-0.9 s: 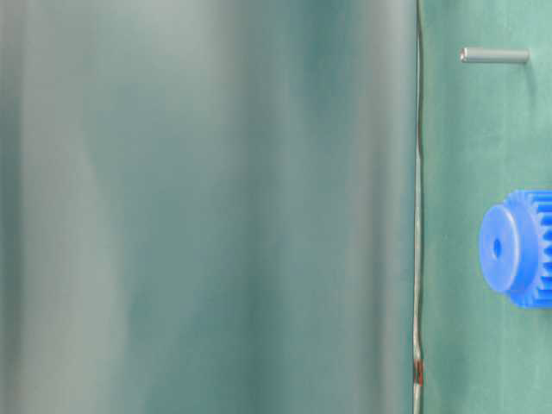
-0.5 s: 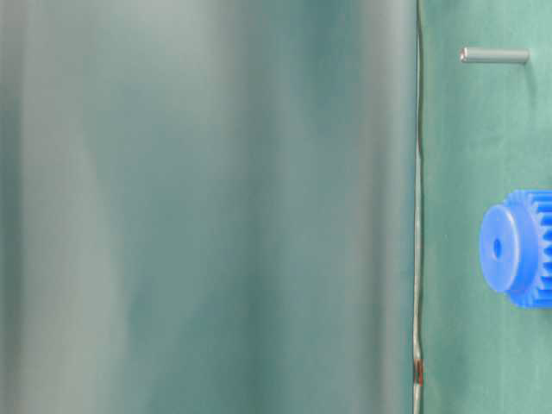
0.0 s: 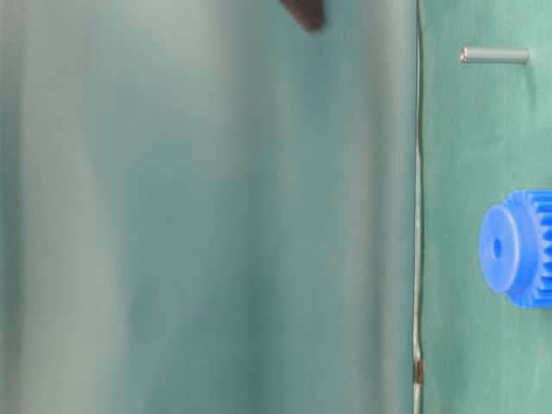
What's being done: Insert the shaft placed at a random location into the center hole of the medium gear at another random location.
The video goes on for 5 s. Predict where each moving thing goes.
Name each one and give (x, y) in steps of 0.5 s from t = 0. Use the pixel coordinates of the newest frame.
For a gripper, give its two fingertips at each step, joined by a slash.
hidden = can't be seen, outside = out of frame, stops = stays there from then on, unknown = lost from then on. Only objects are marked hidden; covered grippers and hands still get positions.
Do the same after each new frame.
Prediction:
silver metal shaft: (495, 55) (495, 55) (495, 55) (495, 55) (493, 57) (469, 67) (431, 81) (410, 134) (414, 221) (420, 250) (457, 250)
black two-finger gripper: (311, 29)/(318, 26) (454, 65)/(432, 60) (475, 65)/(452, 59) (471, 72)/(457, 67) (466, 73)/(458, 70) (440, 83)/(436, 80) (401, 98)/(399, 95) (379, 151)/(377, 148) (383, 239)/(381, 235) (389, 269)/(386, 264) (426, 270)/(423, 266)

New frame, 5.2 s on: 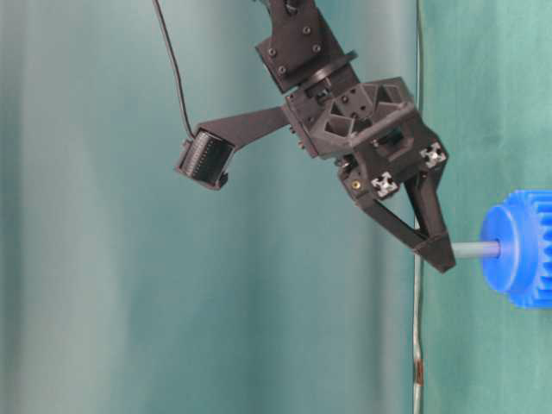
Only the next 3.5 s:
silver metal shaft: (475, 250) (508, 248) (521, 248) stops
black two-finger gripper: (445, 271)/(441, 267) (477, 268)/(472, 264) (489, 268)/(484, 264) (497, 272)/(478, 261) (442, 268)/(429, 257) (410, 241)/(402, 233) (408, 203)/(396, 196) (406, 165)/(391, 159)

